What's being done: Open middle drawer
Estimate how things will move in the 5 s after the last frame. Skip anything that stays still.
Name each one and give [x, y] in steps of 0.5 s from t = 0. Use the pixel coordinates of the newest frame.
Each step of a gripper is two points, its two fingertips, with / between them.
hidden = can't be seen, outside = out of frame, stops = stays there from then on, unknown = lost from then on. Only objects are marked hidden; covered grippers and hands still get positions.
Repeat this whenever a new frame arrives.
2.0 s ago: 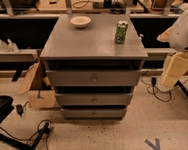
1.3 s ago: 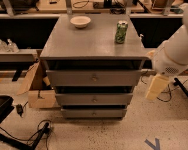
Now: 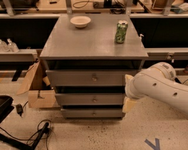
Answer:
robot gripper: [125, 112]/[126, 76] [120, 119]/[121, 85] [117, 123]/[117, 91] [117, 122]/[116, 93] [118, 119]/[117, 93] [120, 116]/[119, 93] [120, 115]/[119, 93] [117, 112]/[117, 95] [115, 105]/[115, 98] [115, 104]/[115, 100] [115, 104]/[115, 100]

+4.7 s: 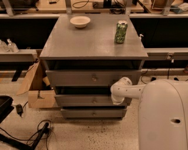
robot gripper: [115, 104]/[115, 100] [115, 104]/[115, 100] [115, 104]/[115, 100] [115, 103]/[115, 100] [115, 103]/[115, 100] [115, 103]/[115, 100] [115, 103]/[115, 100] [115, 103]/[115, 100] [115, 104]/[115, 100] [115, 104]/[115, 100] [115, 109]/[115, 97]

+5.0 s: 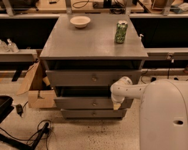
gray drawer with knob: [94, 100] [94, 100] [94, 100] [94, 100] [94, 101] [94, 102] [94, 102] [94, 102] [94, 103] stops
robot gripper: [115, 109]/[115, 97] [116, 115]/[116, 93] [117, 115]/[116, 94] [116, 114]/[116, 98] [115, 112]/[115, 102] [115, 111]/[115, 105] [115, 111]/[115, 106] [115, 111]/[116, 106] [116, 112]/[116, 107] [116, 112]/[116, 107] [117, 115]/[117, 110]

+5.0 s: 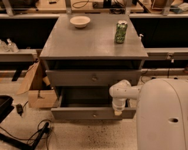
gray drawer with knob: [94, 104] [95, 105] [95, 106] [95, 107] [95, 108] stops
robot gripper: [117, 115]/[117, 110] [119, 117]/[119, 112] [120, 119]/[120, 113] [121, 120]/[120, 115] [122, 122]/[121, 116] [122, 123]/[122, 118] [122, 124]/[122, 118] [122, 124]/[122, 118] [122, 129]/[122, 114] [123, 132]/[122, 109] [125, 128]/[123, 105]

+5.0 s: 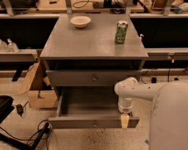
gray drawer with knob: [95, 109] [95, 109] [95, 109] [95, 109] [95, 109] [95, 109] [95, 109] [94, 111] [94, 112] stops
robot gripper: [125, 128]/[123, 105] [123, 119]/[122, 105] [121, 109]/[121, 105] [118, 109]/[118, 106] [116, 110]/[115, 107] [114, 112]/[114, 109] [114, 116]/[113, 113] [116, 120]/[115, 118] [117, 121]/[115, 119] [118, 123]/[116, 121] [118, 123]/[116, 121]

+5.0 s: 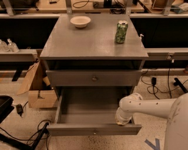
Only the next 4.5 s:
robot gripper: [118, 123]/[116, 121] [118, 124]/[116, 118] [120, 125]/[115, 112] [119, 127]/[114, 109] [119, 127]/[115, 112] [120, 124]/[117, 115] [124, 117]/[123, 115] [136, 108]/[134, 104] [147, 98]/[145, 93] [152, 97]/[150, 92]

